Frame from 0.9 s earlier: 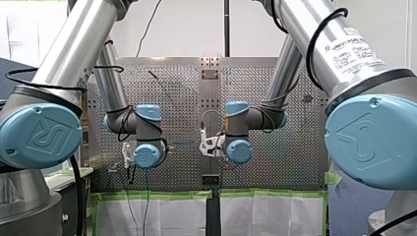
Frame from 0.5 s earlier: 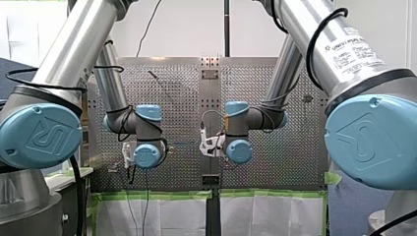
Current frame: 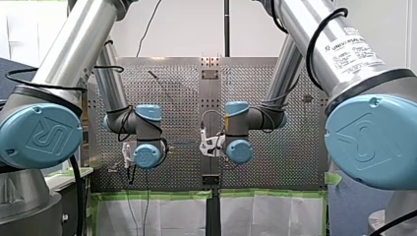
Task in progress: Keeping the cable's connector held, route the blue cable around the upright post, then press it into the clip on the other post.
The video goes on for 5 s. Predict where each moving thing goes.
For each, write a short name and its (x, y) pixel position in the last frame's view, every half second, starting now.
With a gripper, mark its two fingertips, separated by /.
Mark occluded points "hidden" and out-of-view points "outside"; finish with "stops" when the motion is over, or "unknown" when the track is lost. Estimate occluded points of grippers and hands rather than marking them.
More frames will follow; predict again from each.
left gripper: (160, 143)/(160, 147) (160, 143)/(160, 147) (160, 143)/(160, 147) (160, 143)/(160, 147) (160, 143)/(160, 147) (160, 143)/(160, 147) (160, 143)/(160, 147) (160, 143)/(160, 147) (160, 145)/(160, 149) (158, 154)/(158, 158) (157, 154)/(157, 158)
right gripper: (231, 143)/(231, 147) (231, 143)/(231, 147) (231, 143)/(231, 147) (231, 143)/(231, 147) (231, 143)/(231, 147) (231, 143)/(231, 147) (231, 143)/(231, 147) (231, 143)/(231, 147) (232, 146)/(232, 149) (236, 156)/(236, 160) (236, 155)/(236, 159)

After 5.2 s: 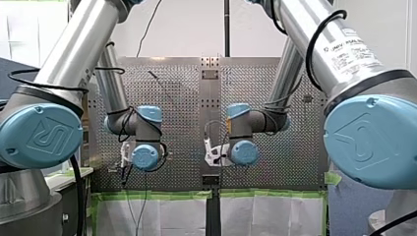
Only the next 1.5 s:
thin blue cable: (152, 163) (149, 151) (146, 140) (143, 128)
left gripper: (158, 151)/(158, 156) (157, 136)/(157, 140) (158, 112)/(158, 116) (160, 88)/(159, 92)
right gripper: (235, 152)/(235, 156) (232, 125)/(232, 128) (229, 111)/(229, 115) (225, 97)/(225, 101)

